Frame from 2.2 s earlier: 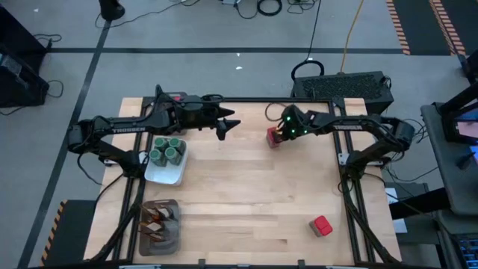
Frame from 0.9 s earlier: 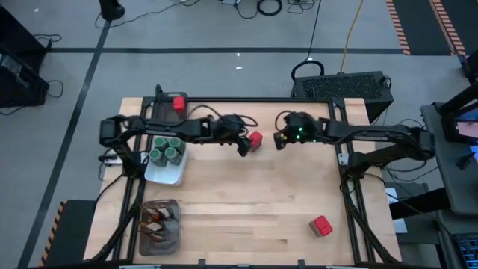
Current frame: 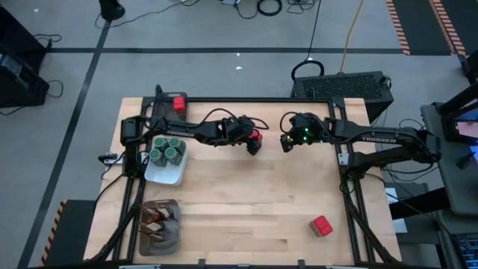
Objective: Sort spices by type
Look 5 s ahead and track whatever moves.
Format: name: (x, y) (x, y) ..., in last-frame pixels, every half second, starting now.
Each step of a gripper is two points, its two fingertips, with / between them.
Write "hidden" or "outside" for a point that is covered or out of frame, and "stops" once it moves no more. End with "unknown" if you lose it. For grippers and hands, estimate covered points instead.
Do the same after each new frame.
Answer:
red-capped spice jar: (254, 141) (254, 141) (254, 141) (254, 141) (252, 137) (234, 115) (178, 100) (165, 101) (168, 103) (172, 108) (172, 110)
robot's left gripper: (250, 129)/(259, 138) (252, 131)/(261, 140) (251, 132)/(260, 141) (250, 135)/(259, 144) (251, 136)/(257, 143) (235, 102)/(243, 109) (179, 84)/(190, 86) (160, 94)/(170, 93) (161, 98)/(171, 97) (165, 100)/(175, 100) (163, 101)/(176, 101)

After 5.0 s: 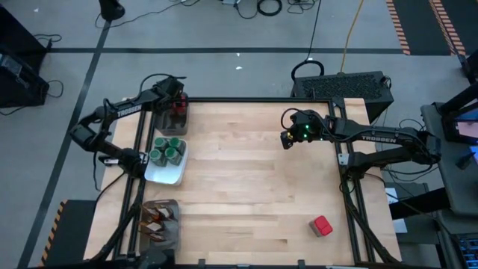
dark gray plastic bin: (172, 114) (172, 114) (174, 114) (180, 115) stops
robot's left gripper: (163, 101)/(176, 101) (162, 101)/(176, 100) (162, 101)/(176, 101) (169, 102)/(182, 102) (167, 94)/(181, 93) (167, 102)/(172, 102) (167, 105)/(168, 105) (169, 105)/(169, 105) (170, 101)/(170, 101) (207, 98)/(207, 98) (224, 101)/(224, 101)
robot's right gripper: (281, 133)/(281, 133) (281, 133)/(281, 133) (281, 133)/(281, 133) (281, 132)/(281, 132) (281, 134)/(281, 134) (280, 134)/(280, 134) (281, 134)/(281, 134) (281, 134)/(281, 134) (281, 134)/(281, 134) (275, 144)/(275, 144) (299, 184)/(299, 184)

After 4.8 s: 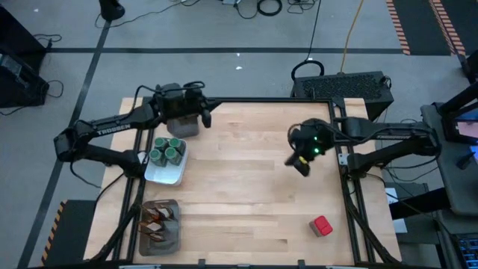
red-capped spice jar: (320, 226) (320, 226) (320, 226) (320, 226) (320, 227) (320, 229) (295, 210) (255, 146) (249, 135) (245, 129) (243, 129)
robot's left gripper: (222, 102)/(223, 102) (224, 101)/(224, 101) (226, 108)/(226, 108) (226, 107)/(226, 108) (226, 107)/(226, 108) (226, 108)/(226, 108) (226, 108)/(226, 108) (223, 113)/(223, 114) (218, 113)/(218, 113) stops
robot's right gripper: (283, 162)/(283, 162) (316, 206)/(316, 206) (319, 219)/(328, 213) (319, 231)/(330, 217) (312, 232)/(325, 222) (318, 234)/(325, 227) (295, 217)/(300, 212) (258, 153)/(263, 150) (243, 126)/(249, 123) (243, 131)/(252, 126) (241, 126)/(250, 120)

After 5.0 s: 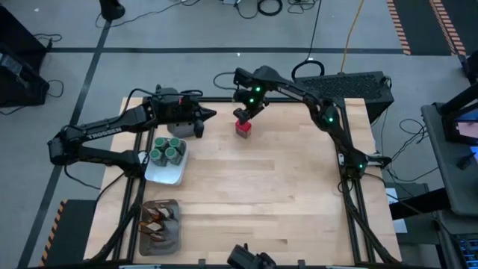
robot's left gripper: (216, 113)/(217, 113) (223, 113)/(223, 113) (244, 105)/(246, 110) (245, 103)/(253, 113) (239, 111)/(249, 119) (241, 112)/(250, 121) (243, 112)/(250, 123) (241, 116)/(247, 127) (236, 119)/(240, 131) (232, 118)/(234, 131) (232, 120)/(239, 130)
robot's right gripper: (241, 126)/(250, 120) (256, 116)/(262, 106) (280, 112)/(284, 100) (292, 129)/(298, 120) (290, 135)/(296, 126) (289, 133)/(295, 124) stops

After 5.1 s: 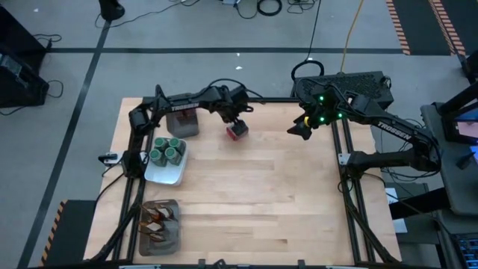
red-capped spice jar: (238, 131) (238, 131) (238, 131) (238, 131) (238, 132) (235, 134) (222, 136) (218, 145) (219, 156) (221, 162) (224, 164)
robot's left gripper: (233, 119)/(240, 128) (235, 119)/(242, 129) (232, 116)/(242, 127) (233, 117)/(244, 129) (232, 126)/(241, 138) (230, 130)/(238, 142) (216, 132)/(222, 145) (209, 146)/(215, 157) (209, 155)/(217, 166) (210, 162)/(218, 173) (210, 161)/(219, 174)

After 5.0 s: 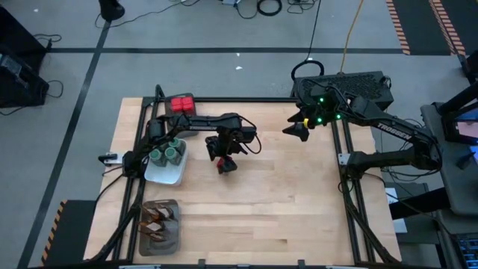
red-capped spice jar: (224, 164) (225, 165) (225, 165) (225, 165) (225, 165) (225, 165) (225, 165) (225, 165) (225, 166) (221, 157) (214, 136)
robot's left gripper: (210, 161)/(219, 174) (210, 161)/(218, 174) (209, 152)/(217, 165) (209, 143)/(215, 158) (218, 133)/(232, 143) (213, 149)/(228, 159) (217, 156)/(232, 164) (217, 156)/(232, 164) (219, 157)/(232, 165) (218, 155)/(227, 160) (194, 118)/(204, 120)
robot's right gripper: (282, 131)/(287, 121) (282, 131)/(287, 121) (282, 131)/(286, 120) (279, 132)/(284, 122) (274, 132)/(277, 120) stops

